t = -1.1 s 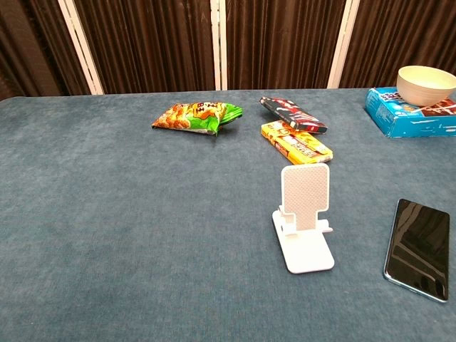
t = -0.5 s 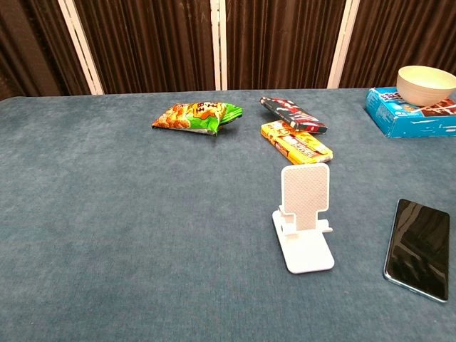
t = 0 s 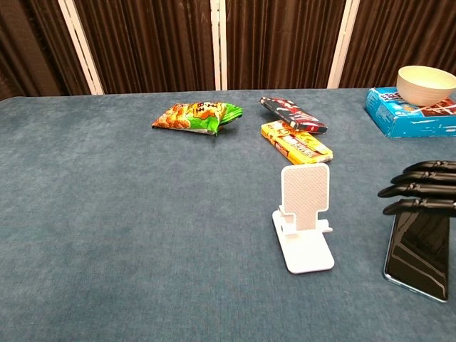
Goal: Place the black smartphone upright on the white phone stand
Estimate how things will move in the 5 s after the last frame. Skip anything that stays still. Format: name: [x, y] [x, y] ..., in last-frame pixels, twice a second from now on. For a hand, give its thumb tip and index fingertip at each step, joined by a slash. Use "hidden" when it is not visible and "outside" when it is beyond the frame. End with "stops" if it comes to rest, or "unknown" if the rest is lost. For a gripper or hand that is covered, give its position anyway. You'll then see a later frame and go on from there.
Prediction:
black smartphone: [418, 249] [418, 249] [423, 249] [440, 244] [439, 190] [417, 105] [355, 119] [318, 147] [304, 155] [304, 163] [308, 170]
five-fingered robot hand: [455, 239]/[383, 212] [455, 249]/[380, 231] [455, 250]/[389, 240] [455, 242]/[408, 241] [455, 191]/[409, 185] [443, 118]/[387, 109] [381, 141]/[322, 139] [345, 166]/[285, 173] [333, 174]/[271, 182] [334, 183]/[270, 192] [342, 190]/[269, 194]

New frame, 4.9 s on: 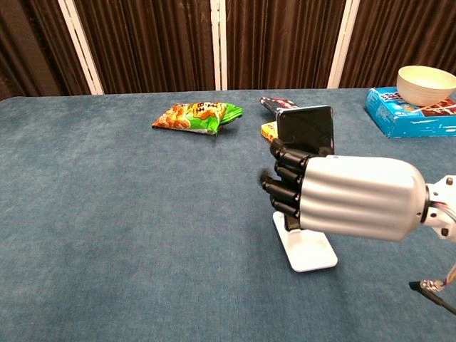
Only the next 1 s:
five-fingered robot hand: [340, 191]/[271, 199] [349, 187]/[258, 173] [445, 132]/[358, 83]

